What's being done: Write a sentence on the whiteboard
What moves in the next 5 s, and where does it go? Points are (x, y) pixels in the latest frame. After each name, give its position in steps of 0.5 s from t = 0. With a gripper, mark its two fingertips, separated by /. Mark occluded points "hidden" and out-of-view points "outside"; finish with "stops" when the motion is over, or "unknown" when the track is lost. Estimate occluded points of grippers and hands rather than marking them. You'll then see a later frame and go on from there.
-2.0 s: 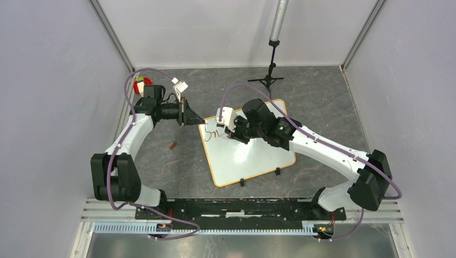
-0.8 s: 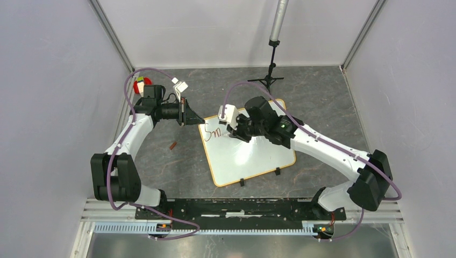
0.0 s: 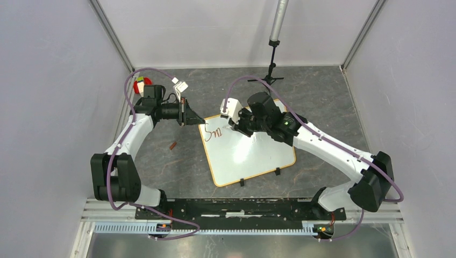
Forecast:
white marker with red ink: (234, 128) (234, 128) (234, 132) (235, 134) (234, 125) (235, 122) (238, 122) (239, 127) (241, 132) (242, 128) (244, 127)
robot's right gripper: (232, 127)/(233, 126) (232, 127)/(233, 125) (235, 124)/(236, 123) (234, 133)/(235, 132) (232, 120)/(232, 119) (232, 122)/(232, 120) (239, 118)/(240, 116) (238, 127)/(239, 125) (239, 130)/(240, 129) (241, 127)/(241, 125) (242, 126)/(242, 124)

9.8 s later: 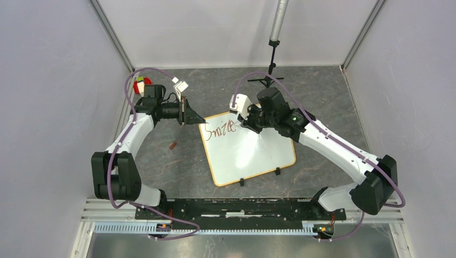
white marker with red ink: (244, 125) (247, 125) (248, 126) (249, 128) (250, 127) (252, 125) (253, 123) (253, 124) (254, 126) (252, 130) (258, 125)
robot's right gripper: (242, 123)/(243, 122) (245, 124)/(245, 122) (248, 128)/(249, 126) (248, 127)/(249, 125) (248, 130)/(248, 128) (253, 123)/(253, 121) (252, 121)/(253, 120) (250, 122)/(251, 120) (253, 124)/(254, 123) (251, 129)/(252, 128) (255, 124)/(255, 122)

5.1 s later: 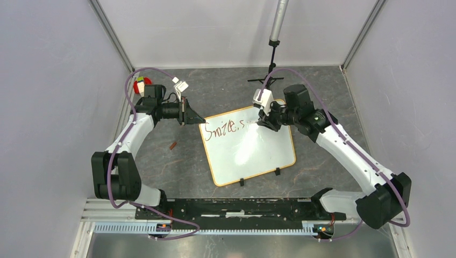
robot's right gripper: (258, 122)/(258, 120) (256, 122)/(257, 121) (257, 117)/(257, 116) (257, 118)/(257, 117) (251, 132)/(251, 131) (257, 120)/(257, 119) (257, 119)/(258, 118) (260, 120)/(260, 118) (257, 124)/(257, 123) (258, 123)/(259, 122) (262, 120)/(262, 119)

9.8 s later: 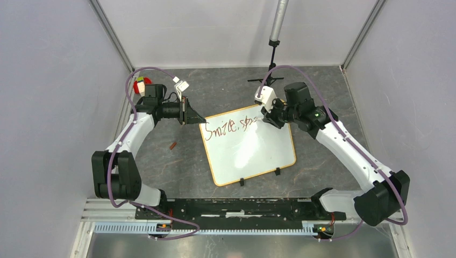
white marker with red ink: (265, 119) (268, 119) (271, 119) (271, 118) (270, 119) (270, 120) (271, 120) (273, 120) (275, 120) stops
robot's right gripper: (264, 119)/(265, 117) (266, 124)/(267, 122) (269, 119)/(270, 117) (270, 117)/(271, 116) (268, 117)/(269, 116) (270, 121)/(271, 120) (272, 117)/(272, 116) (271, 119)/(272, 117) (274, 120)/(275, 119) (276, 117)/(277, 116) (273, 115)/(274, 114)

